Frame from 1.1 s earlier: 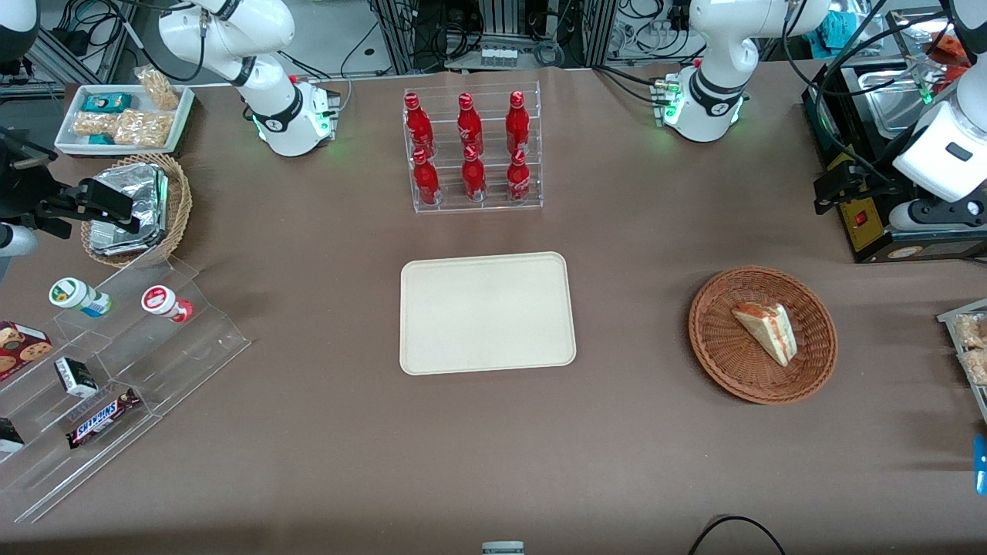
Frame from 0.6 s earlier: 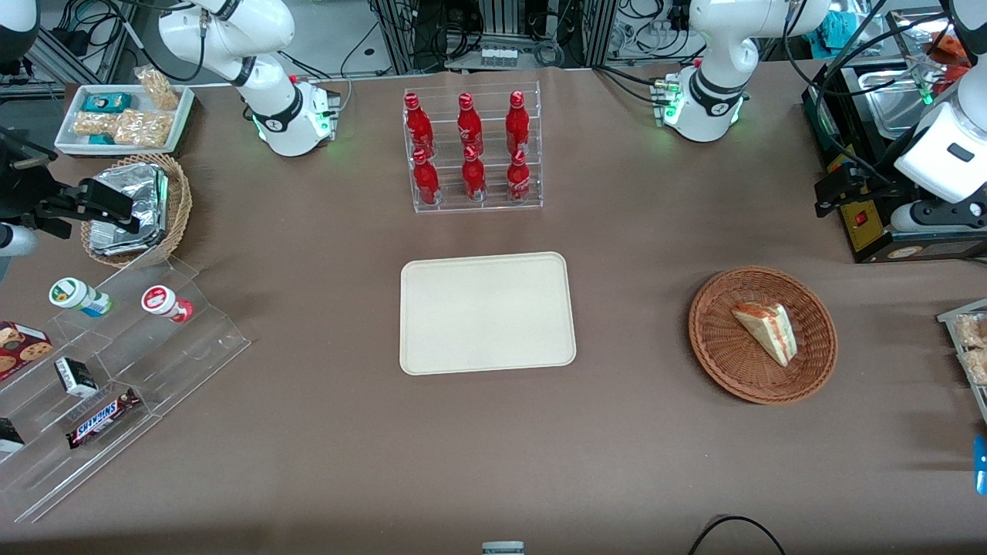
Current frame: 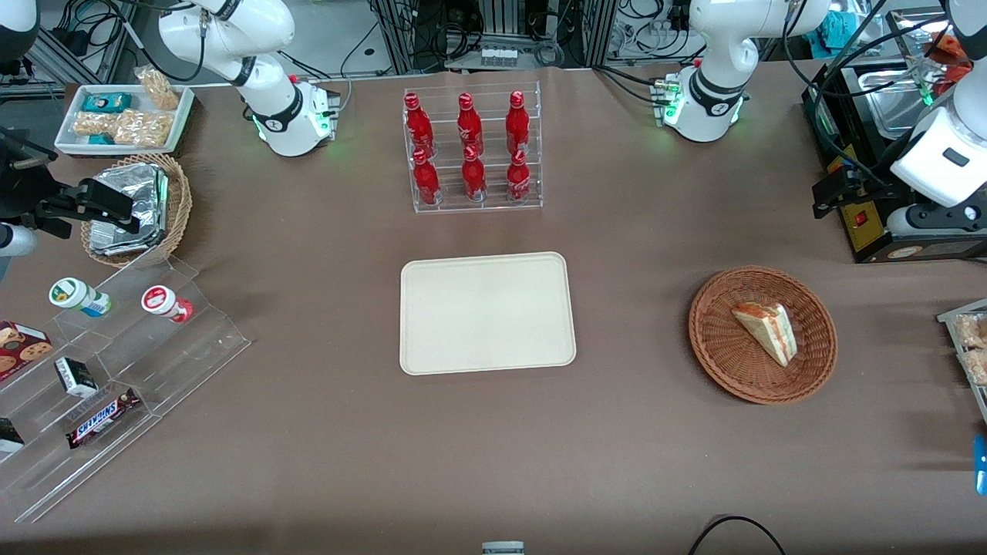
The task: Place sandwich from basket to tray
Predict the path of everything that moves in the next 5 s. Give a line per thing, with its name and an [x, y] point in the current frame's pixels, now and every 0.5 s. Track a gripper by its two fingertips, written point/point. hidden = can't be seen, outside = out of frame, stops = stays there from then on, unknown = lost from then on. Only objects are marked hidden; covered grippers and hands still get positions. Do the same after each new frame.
triangular sandwich: [767, 330] [767, 330] [767, 330] [767, 330] [767, 327] [749, 326] [650, 331] [540, 317] [491, 298] [485, 302] [484, 304]
gripper: [818, 212]/[882, 211] [790, 252]/[847, 251] [781, 295]/[827, 288] [771, 324]/[803, 299] [763, 329]/[784, 305] [763, 315]/[769, 310] [651, 307]/[658, 305] [526, 294]/[533, 292] [485, 276]/[491, 275] [479, 284]/[489, 282] [464, 284]/[504, 276]

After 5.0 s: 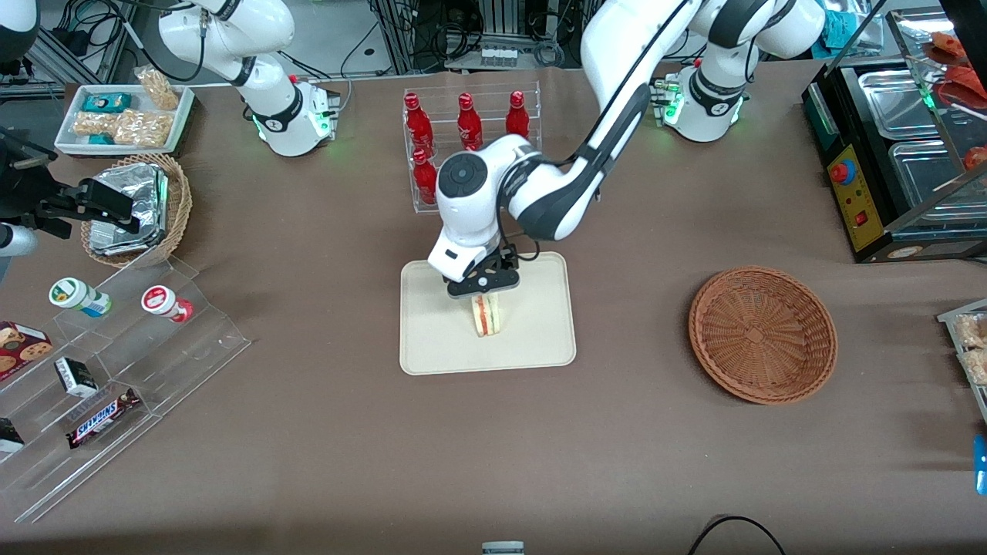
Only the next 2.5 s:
gripper: [464, 285]/[501, 277] [529, 287]/[574, 272] [626, 292]/[675, 282] [704, 259]/[758, 256] [781, 226]/[840, 231] [825, 219]/[891, 221]

